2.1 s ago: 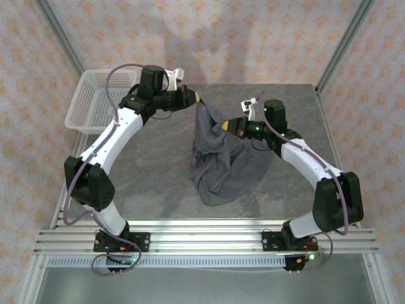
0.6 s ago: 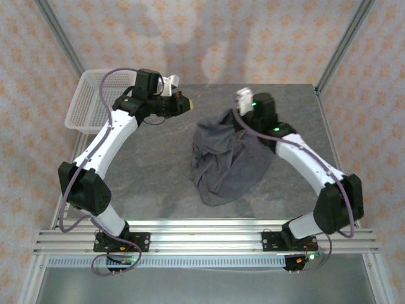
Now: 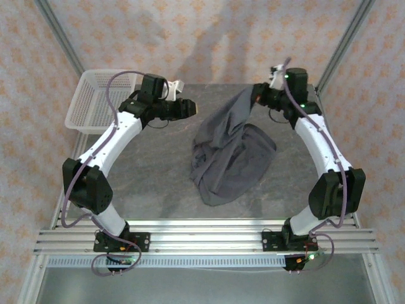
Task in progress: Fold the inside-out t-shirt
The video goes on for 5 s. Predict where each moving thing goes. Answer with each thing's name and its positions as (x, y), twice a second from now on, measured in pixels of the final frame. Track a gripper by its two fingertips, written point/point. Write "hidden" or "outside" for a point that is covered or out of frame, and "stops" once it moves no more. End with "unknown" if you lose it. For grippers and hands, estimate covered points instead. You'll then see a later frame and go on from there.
dark grey t-shirt: (231, 152) (236, 155) (234, 150) (233, 146) (228, 147) (229, 150) (233, 156) (232, 165) (229, 167) (222, 161) (216, 155)
robot's left gripper: (191, 111)/(197, 110) (190, 146)/(205, 143) (200, 157)/(200, 157) (210, 120)/(210, 120) (192, 115)/(201, 111) (187, 120)/(199, 119) (247, 141)/(247, 141) (229, 135)/(243, 138) (223, 146)/(238, 146) (228, 156)/(228, 156) (199, 140)/(200, 140)
robot's right gripper: (247, 91)/(247, 91) (282, 121)/(291, 132) (231, 136)/(242, 140) (204, 156)/(219, 148) (214, 137)/(214, 137) (229, 118)/(229, 118) (243, 118)/(253, 121) (256, 128)/(267, 134) (250, 159)/(250, 159) (256, 145)/(256, 145) (263, 138)/(263, 138)

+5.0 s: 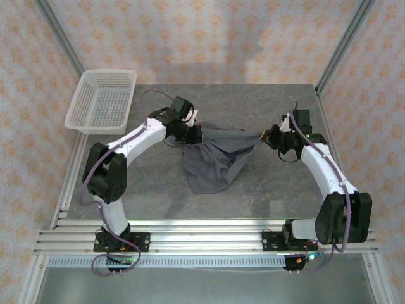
robot's left gripper: (199, 140)/(200, 140) (209, 129)/(209, 129) (207, 129)/(207, 129) (179, 125)/(190, 125) (201, 130)/(210, 133) (215, 138)/(221, 140) (225, 118)/(225, 118) (225, 124)/(225, 124) (212, 123)/(212, 123) (192, 134)/(199, 133) (188, 129)/(196, 129)
robot's right gripper: (263, 138)/(263, 138) (235, 144)/(246, 141) (232, 146)/(233, 146) (231, 129)/(231, 129) (227, 127)/(227, 127) (227, 126)/(227, 126) (247, 131)/(251, 133) (233, 135)/(241, 133) (224, 134)/(224, 134) (229, 125)/(229, 125) (204, 157)/(213, 153)

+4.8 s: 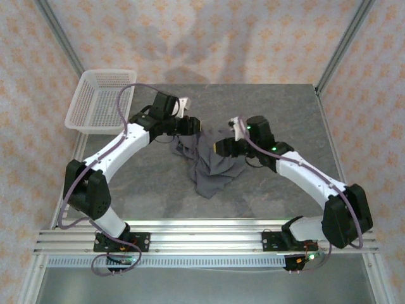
robot's left gripper: (192, 127)/(199, 127) (172, 132)/(180, 131) (168, 131)/(176, 129) (205, 136)/(214, 133) (208, 133)/(208, 133) (211, 141)/(218, 139) (223, 142)/(223, 142) (202, 143)/(202, 143) (200, 128)/(210, 129) (212, 134)/(221, 140) (215, 122)/(215, 122)
robot's right gripper: (214, 146)/(221, 144) (197, 156)/(209, 146) (204, 146)/(204, 146) (214, 132)/(214, 132) (224, 127)/(224, 127) (230, 125)/(230, 125) (230, 125)/(230, 125) (241, 126)/(241, 126) (237, 129)/(237, 129) (233, 130)/(233, 130) (246, 131)/(246, 131)

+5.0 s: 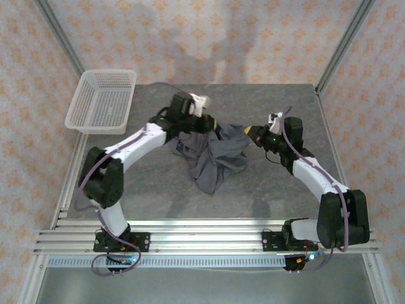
robot's left gripper: (215, 123)/(215, 123) (223, 116)/(223, 116) (220, 117)/(220, 117) (199, 134)/(208, 134) (192, 119)/(202, 122) (211, 130)/(215, 132) (218, 122)/(218, 122) (223, 113)/(223, 113) (222, 118)/(222, 118) (209, 120)/(209, 120) (186, 135)/(195, 136)
robot's right gripper: (245, 131)/(245, 131) (229, 139)/(239, 138) (229, 129)/(229, 129) (220, 129)/(220, 129) (224, 123)/(224, 123) (224, 124)/(224, 124) (227, 122)/(227, 122) (242, 124)/(248, 125) (229, 137)/(237, 133) (230, 129)/(230, 129) (225, 130)/(225, 130)

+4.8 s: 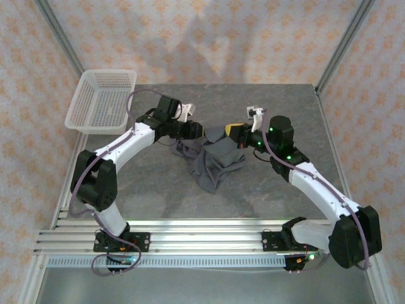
robot's left gripper: (197, 133)/(203, 133) (189, 139)/(196, 149) (194, 131)/(201, 143) (200, 128)/(207, 140) (211, 127)/(211, 127) (196, 103)/(202, 106) (214, 142)/(216, 139) (214, 140)/(218, 134) (217, 136)/(220, 131) (222, 121)/(222, 121) (224, 112)/(224, 112)
robot's right gripper: (227, 127)/(227, 127) (224, 132)/(224, 132) (224, 131)/(224, 131) (224, 131)/(224, 131) (226, 131)/(226, 131) (232, 129)/(232, 129) (232, 130)/(232, 130) (232, 129)/(232, 129) (232, 129)/(232, 129) (236, 132)/(236, 132) (226, 131)/(232, 129)

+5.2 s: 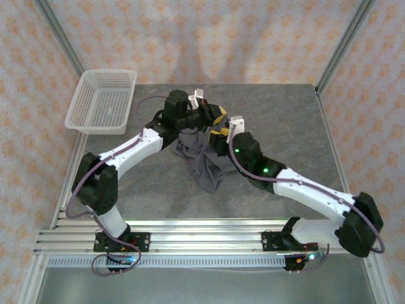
robot's left gripper: (225, 113)/(225, 113) (225, 112)/(225, 112) (213, 108)/(215, 107) (195, 119)/(205, 115) (205, 131)/(212, 130) (196, 128)/(196, 128) (207, 126)/(207, 126) (206, 125)/(206, 125) (196, 127)/(196, 127) (183, 126)/(185, 125) (156, 137)/(163, 134)
robot's right gripper: (213, 131)/(222, 130) (221, 129)/(230, 130) (217, 134)/(217, 134) (222, 131)/(222, 131) (219, 135)/(219, 135) (228, 139)/(229, 139) (218, 143)/(227, 139) (222, 137)/(229, 134) (243, 143)/(243, 143) (221, 135)/(221, 135) (217, 134)/(223, 132)

